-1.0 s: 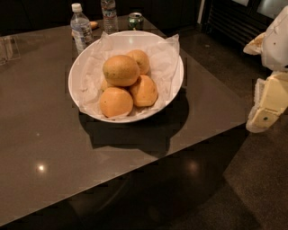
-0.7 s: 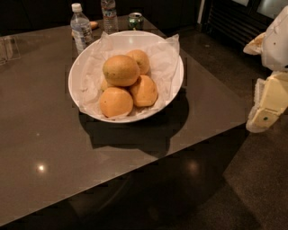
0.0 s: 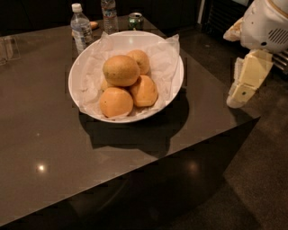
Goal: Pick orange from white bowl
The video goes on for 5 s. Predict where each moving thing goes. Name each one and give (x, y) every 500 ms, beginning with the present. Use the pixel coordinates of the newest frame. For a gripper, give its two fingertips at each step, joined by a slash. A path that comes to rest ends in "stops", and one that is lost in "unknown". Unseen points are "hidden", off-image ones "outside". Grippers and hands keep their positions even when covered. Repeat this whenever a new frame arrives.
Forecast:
robot gripper: (232, 104)/(225, 37) (233, 103)/(226, 35) (225, 95)/(218, 30) (216, 84)/(208, 23) (208, 79)/(199, 19) (203, 78)/(195, 20) (189, 79)/(181, 22) (168, 76)/(157, 23) (153, 76)/(139, 25) (141, 79)/(124, 31) (137, 82)/(119, 33)

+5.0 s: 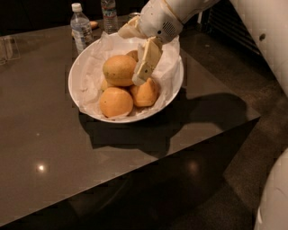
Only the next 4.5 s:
greenish orange: (121, 71) (121, 71) (121, 71) (121, 70) (120, 70) (119, 70) (122, 68) (132, 65) (154, 63) (168, 68)
robot gripper: (137, 82)/(119, 33) (130, 87)/(115, 42) (127, 93)/(111, 49) (122, 92)/(109, 53) (117, 89)/(109, 57) (116, 86)/(109, 59) (119, 84)/(112, 57) (128, 82)/(122, 52) (149, 82)/(145, 47) (161, 88)/(158, 47)

